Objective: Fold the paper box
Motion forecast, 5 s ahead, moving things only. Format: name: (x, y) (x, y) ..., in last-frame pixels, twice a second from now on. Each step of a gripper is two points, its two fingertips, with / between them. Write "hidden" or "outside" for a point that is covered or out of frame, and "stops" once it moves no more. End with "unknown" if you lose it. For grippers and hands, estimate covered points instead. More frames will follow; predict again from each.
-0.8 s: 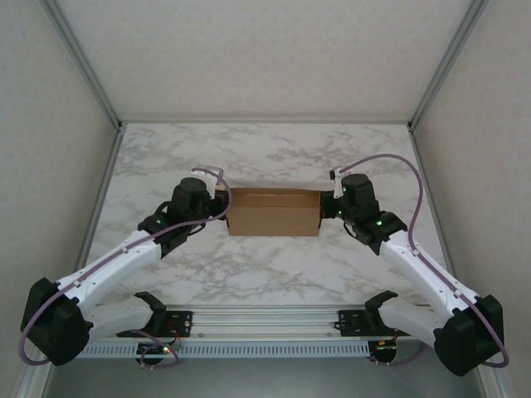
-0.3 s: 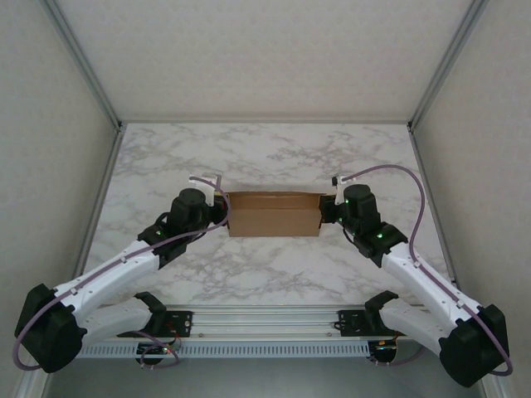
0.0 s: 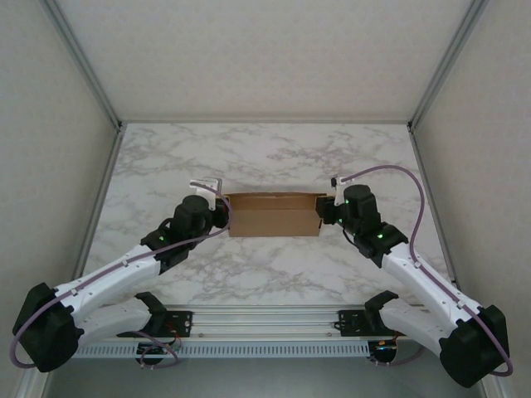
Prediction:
robot's left gripper: (225, 197)/(225, 197) (225, 197)/(225, 197) (226, 197)/(226, 197) (226, 198)/(227, 198) (223, 200)/(230, 201) (223, 196)/(238, 200) (225, 197)/(236, 195) (225, 200)/(233, 197) (224, 202)/(231, 199) (223, 202)/(234, 197) (217, 206)/(227, 201)
robot's right gripper: (319, 198)/(325, 198) (304, 194)/(325, 188) (319, 177)/(332, 179) (321, 190)/(329, 192) (322, 192)/(329, 194) (321, 192)/(329, 194) (321, 192)/(329, 194) (321, 195)/(329, 197) (320, 198)/(329, 200) stops

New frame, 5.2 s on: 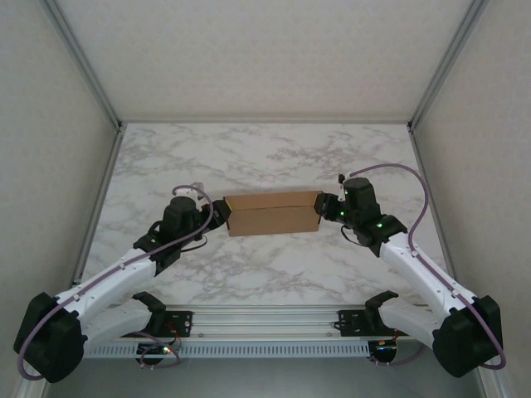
brown cardboard box: (273, 213) (272, 212) (275, 216) (272, 221) (269, 223) stops
robot's left gripper: (219, 208)/(227, 204) (221, 209)/(226, 205) (224, 212)/(227, 210) (222, 232)/(225, 232) (207, 238)/(220, 233) (167, 178)/(196, 167) (134, 195)/(163, 185) (139, 199)/(167, 191) (141, 194)/(169, 186) stops
robot's right gripper: (319, 200)/(328, 203) (318, 199)/(325, 202) (321, 210)/(324, 210) (319, 238)/(324, 238) (318, 248)/(330, 251) (311, 188)/(342, 190) (337, 185)/(368, 182) (349, 201)/(377, 203) (346, 191)/(373, 192) stops

